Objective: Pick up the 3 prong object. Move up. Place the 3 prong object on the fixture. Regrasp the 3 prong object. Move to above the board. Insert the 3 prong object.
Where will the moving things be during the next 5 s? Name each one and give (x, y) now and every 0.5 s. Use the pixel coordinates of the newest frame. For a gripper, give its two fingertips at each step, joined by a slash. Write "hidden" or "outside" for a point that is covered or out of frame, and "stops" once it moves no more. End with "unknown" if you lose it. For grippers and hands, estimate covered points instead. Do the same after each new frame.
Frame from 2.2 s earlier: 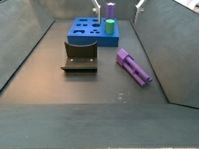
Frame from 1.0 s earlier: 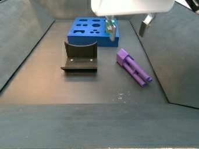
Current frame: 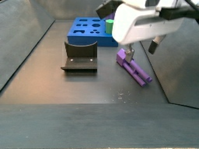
purple three-prong object: (133, 66) (133, 66) (133, 66) (133, 66) (133, 66) (131, 67) (132, 66) (133, 64) (135, 55) (137, 45) (138, 30)
gripper: (129, 60)/(149, 53) (132, 71)/(152, 65) (136, 78)/(155, 72) (135, 79)/(155, 74) (129, 86)/(149, 79) (135, 83)/(144, 81) (135, 83)/(144, 80) (136, 83)/(146, 80) (139, 73)/(149, 70) (142, 64)/(152, 61) (146, 50)/(158, 47)

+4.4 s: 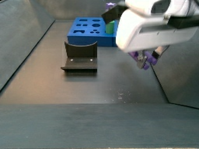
purple three-prong object: (136, 48) (138, 33) (140, 18) (127, 3) (114, 0) (105, 1) (94, 4) (81, 9) (79, 23) (80, 38) (81, 45)
gripper: (141, 66)/(151, 63) (145, 53)/(156, 51) (149, 35)/(161, 34) (125, 15)/(140, 16) (108, 1)/(122, 3) outside (88, 18)/(101, 18) (74, 20)/(87, 19) (75, 38)/(86, 38) (76, 57)/(86, 57) (75, 62)/(85, 62)

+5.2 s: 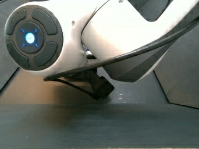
gripper: (69, 62)/(91, 62) (66, 50)/(89, 50) (63, 33)/(89, 33) (62, 5)/(88, 4) outside outside outside outside outside outside outside

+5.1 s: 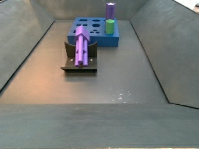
purple three-prong object: (82, 46) (82, 46) (82, 46) (82, 46) (82, 46) (82, 46) (82, 46) (82, 46) (82, 43) (81, 28) (79, 14)
gripper: outside outside outside outside outside (75, 16)/(100, 14) (75, 30)/(97, 29) (74, 41)/(96, 40) (79, 41)/(89, 41) (77, 27)/(88, 26) (74, 10)/(86, 10)

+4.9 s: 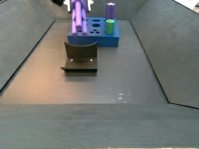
gripper: (75, 13)/(86, 13) outside outside outside outside outside outside outside outside outside outside

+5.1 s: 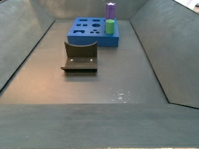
purple three-prong object: hidden hidden (102, 0) (102, 0) (102, 3) (101, 7) (100, 10) (99, 14) (99, 16) stops
gripper: outside outside outside outside outside outside outside/(106, 2) (99, 5)/(104, 8) (100, 8)/(104, 11) (100, 9)/(104, 12) (99, 9)/(103, 12)

